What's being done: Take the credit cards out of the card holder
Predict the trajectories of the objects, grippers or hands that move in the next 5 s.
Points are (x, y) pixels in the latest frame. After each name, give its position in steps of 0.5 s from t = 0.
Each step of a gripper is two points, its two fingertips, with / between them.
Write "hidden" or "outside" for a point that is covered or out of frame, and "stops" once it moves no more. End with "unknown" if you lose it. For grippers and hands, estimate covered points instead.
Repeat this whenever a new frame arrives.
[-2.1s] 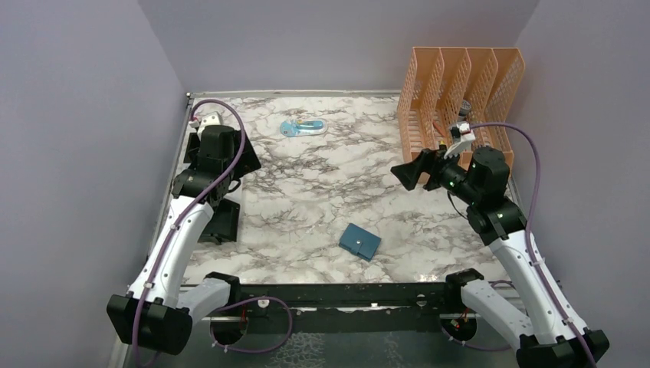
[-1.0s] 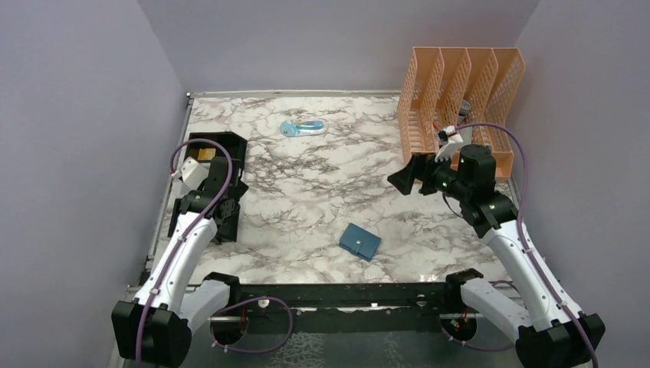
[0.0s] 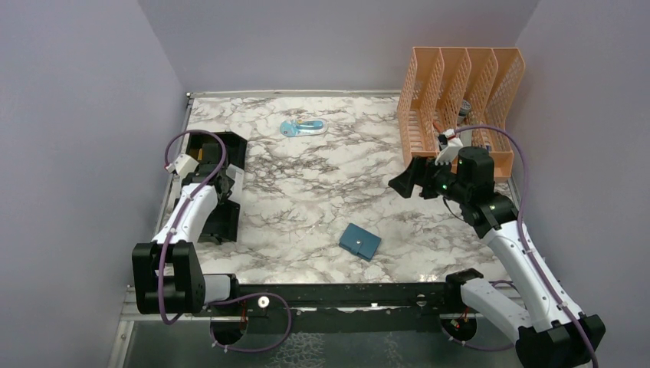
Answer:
black and white three-compartment tray: (211, 186) (211, 187) (218, 190) (242, 188) (271, 186) (301, 183) (330, 181) stops
robot's left gripper: (210, 203)/(220, 188) (212, 201)/(218, 193) (216, 206)/(220, 200) (235, 203)/(240, 199) (272, 195)/(278, 192) (299, 191)/(305, 190) (308, 190)/(316, 188) (298, 183)/(323, 178) (288, 212)/(313, 209) (298, 228)/(319, 225) (311, 240)/(329, 240)
robot's right gripper: (391, 182)/(415, 180) (390, 183)/(414, 182) (390, 185)/(414, 186) (388, 188)/(412, 190) (389, 188)/(413, 190) (389, 189)/(413, 192) (388, 195)/(413, 198) (382, 215)/(403, 220) (378, 229)/(391, 235) (370, 232)/(381, 234) (368, 244)/(373, 244)

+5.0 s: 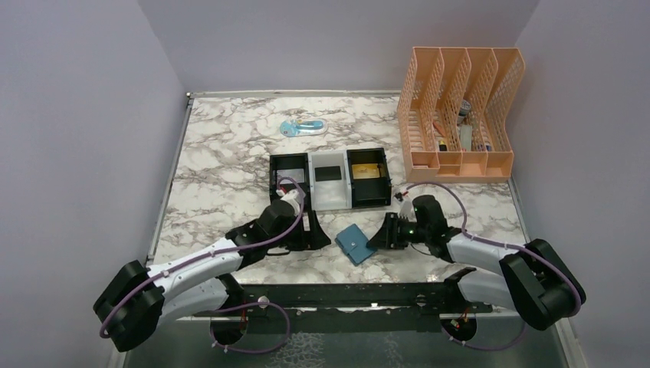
robot's left gripper: (312, 241)/(330, 241) (326, 243)/(343, 245) (344, 240)/(357, 244) (347, 242)/(353, 244) (351, 243)/(351, 243) (345, 244)/(349, 246) (341, 247)/(350, 251) (332, 246)/(337, 247) (334, 242)/(351, 249) (339, 244)/(349, 247) (324, 241)/(332, 244)

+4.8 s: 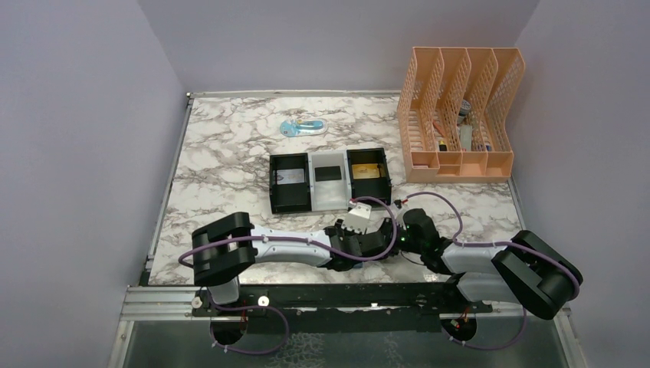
robot's left gripper: (338, 243)/(347, 246) (319, 240)/(330, 244) (319, 243)/(329, 245) (325, 242)/(332, 243) (330, 242)/(331, 242) (335, 233)/(336, 233) (347, 236)/(347, 236) (343, 237)/(343, 237) (306, 244)/(306, 244) (303, 245)/(306, 245) (305, 250)/(323, 249)
robot's right gripper: (362, 244)/(363, 245) (363, 245)/(363, 245) (362, 245)/(363, 245) (361, 245)/(362, 245) (359, 244)/(362, 245) (361, 231)/(373, 233) (367, 227)/(377, 227) (364, 234)/(373, 234) (356, 245)/(360, 245) (337, 248)/(342, 248) (336, 248)/(341, 248)

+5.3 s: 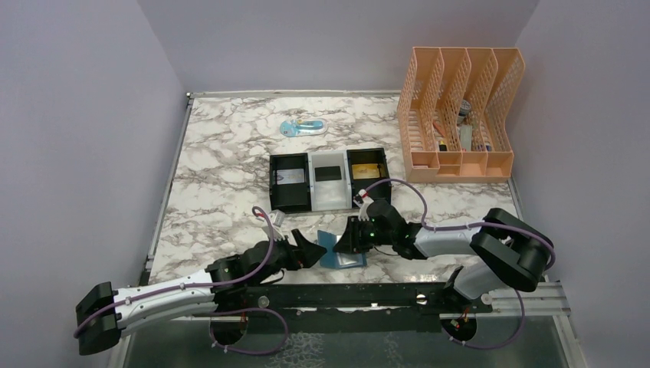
robot's right gripper: (335, 248)/(339, 247) (340, 246)/(344, 246) (349, 237)/(359, 237) (347, 250)/(356, 249) (338, 250)/(346, 249) (325, 254)/(334, 254) (323, 248)/(333, 248) (320, 246)/(330, 247) (326, 240)/(336, 241) (348, 242)/(359, 243) (346, 247)/(357, 247)

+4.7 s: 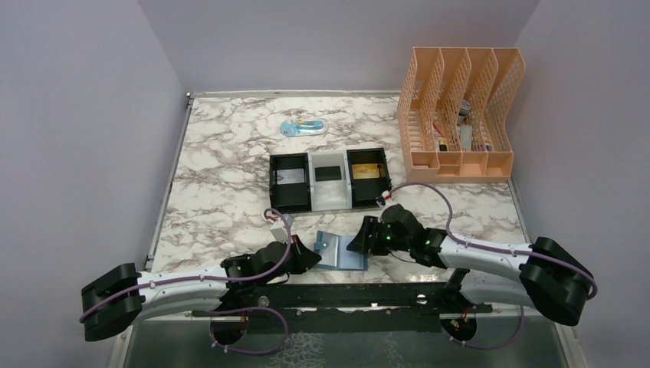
robot's right gripper: (348, 247)/(359, 248) (345, 247)/(355, 248) (340, 247)/(348, 249) (324, 245)/(332, 246) (318, 248)/(326, 250) (321, 242)/(329, 242) (352, 243)/(362, 244) (351, 249)/(361, 250) (350, 240)/(361, 240) (347, 250)/(358, 250) (344, 250)/(353, 249)

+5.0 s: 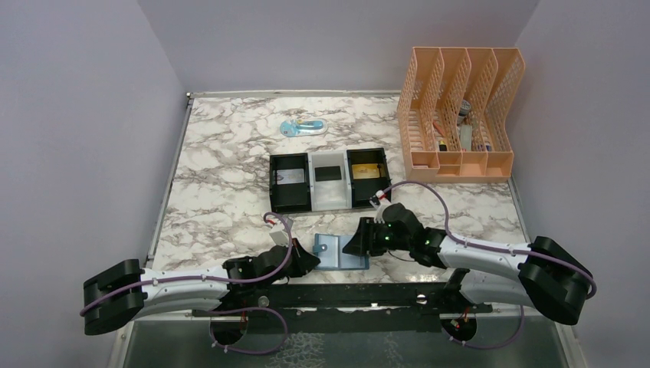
robot's left gripper: (319, 259)/(319, 259) (319, 259)/(319, 259) (317, 260)/(318, 260) (316, 260)/(316, 260) (317, 260)/(317, 260) (317, 260)/(317, 260) (319, 259)/(319, 259) (317, 260)/(320, 259) (311, 259)/(320, 258) (301, 252)/(312, 251) (301, 252)/(312, 252)
robot's right gripper: (344, 250)/(353, 249) (348, 247)/(359, 247) (343, 248)/(353, 248) (338, 242)/(347, 243) (334, 244)/(343, 244) (332, 247)/(339, 247) (325, 252)/(332, 251) stops

